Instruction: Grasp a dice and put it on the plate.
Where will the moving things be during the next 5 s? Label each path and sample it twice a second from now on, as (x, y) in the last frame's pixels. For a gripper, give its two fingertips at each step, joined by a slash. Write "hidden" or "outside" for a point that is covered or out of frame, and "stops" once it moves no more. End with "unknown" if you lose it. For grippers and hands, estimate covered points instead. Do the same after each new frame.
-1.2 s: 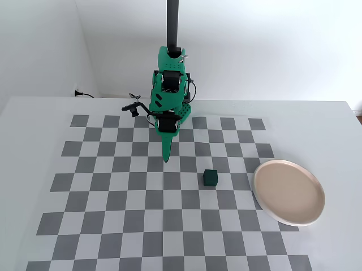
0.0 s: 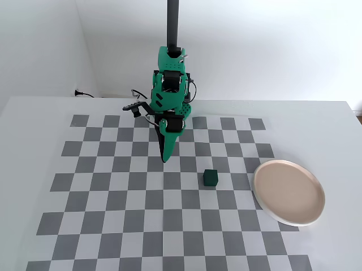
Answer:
dark green cube: (210, 178) (210, 178) (210, 178) (210, 178) (210, 178) (210, 178) (211, 178) (218, 176) (245, 170) (280, 168) (290, 183)
gripper: (164, 164)/(164, 164) (178, 164)/(178, 164) (193, 163)/(206, 159) (200, 162)/(217, 156) (206, 177)/(223, 171) (203, 187)/(218, 181) (205, 188)/(215, 184) (209, 186)/(217, 182) (242, 178)/(250, 172) (285, 181)/(292, 174) (292, 201)/(299, 195)

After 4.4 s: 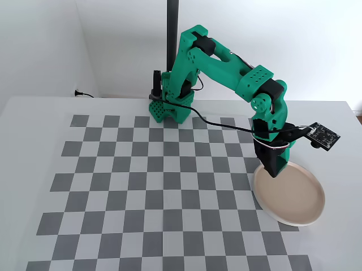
dark green cube: (278, 165) (288, 180) (296, 191) (299, 193) stops
gripper: (276, 177)/(283, 170) (294, 199)/(301, 192) (292, 198)/(302, 190) (285, 193)/(297, 182) (288, 162)/(289, 161) (280, 128)/(280, 128) (256, 101)/(256, 101) (203, 120)/(203, 120) (167, 151)/(167, 151) (160, 164)/(160, 164) (164, 163)/(164, 163)

